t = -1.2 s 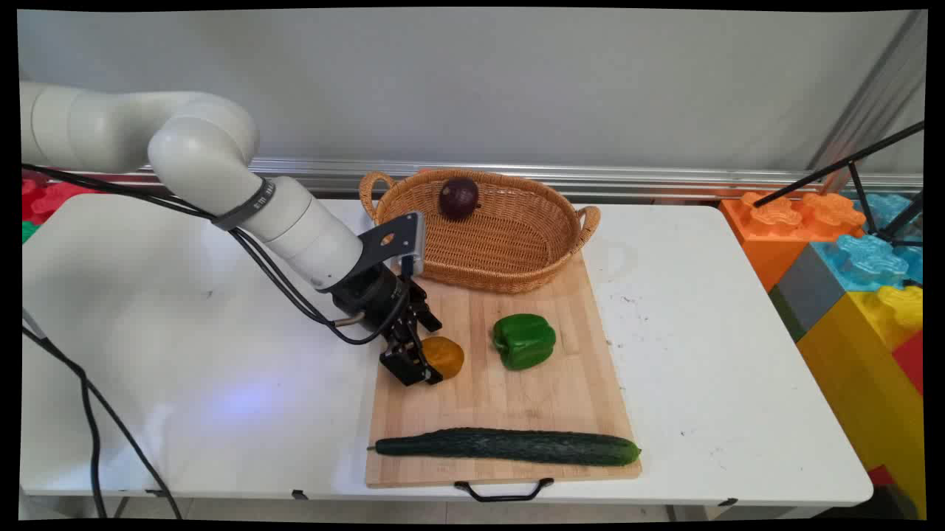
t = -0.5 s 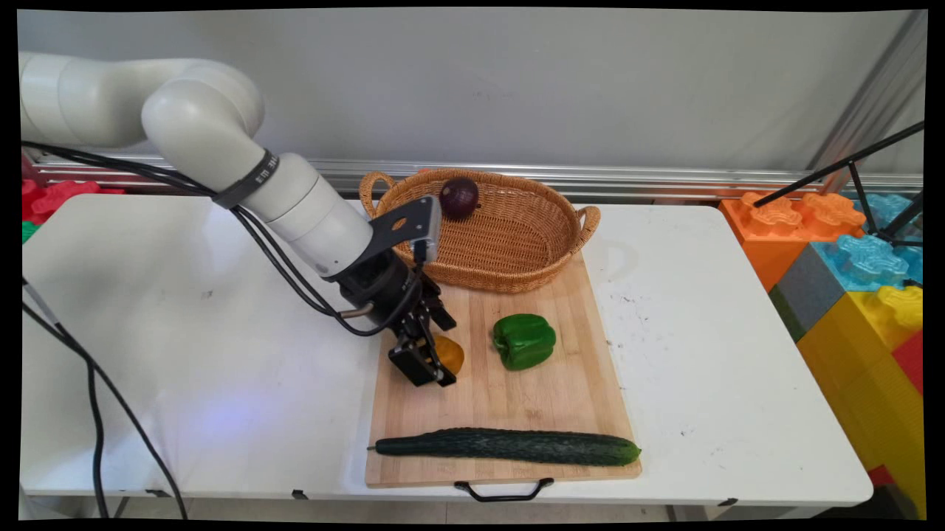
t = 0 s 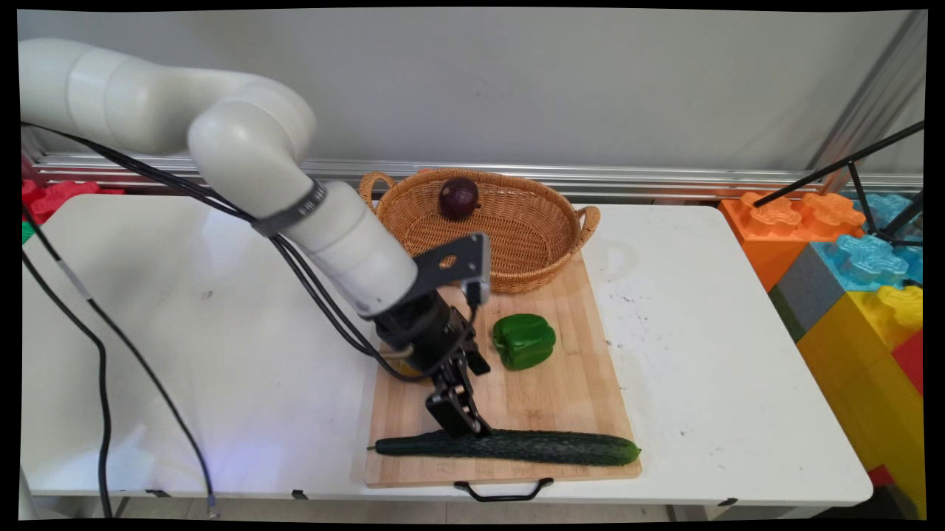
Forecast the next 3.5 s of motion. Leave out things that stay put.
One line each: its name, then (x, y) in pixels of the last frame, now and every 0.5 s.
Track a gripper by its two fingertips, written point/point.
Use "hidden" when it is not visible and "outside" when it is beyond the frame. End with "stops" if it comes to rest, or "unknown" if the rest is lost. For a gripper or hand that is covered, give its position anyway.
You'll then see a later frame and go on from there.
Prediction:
long green cucumber: (506, 445) (506, 443) (506, 441) (506, 435) (539, 334) (558, 225) (533, 153) (490, 176)
black robot gripper: (481, 432)/(484, 370) (487, 443)/(490, 398) (492, 453)/(496, 426) (492, 446)/(496, 421) (518, 346)/(520, 322) (535, 240)/(534, 217) (515, 168)/(515, 146) (474, 186)/(477, 165)

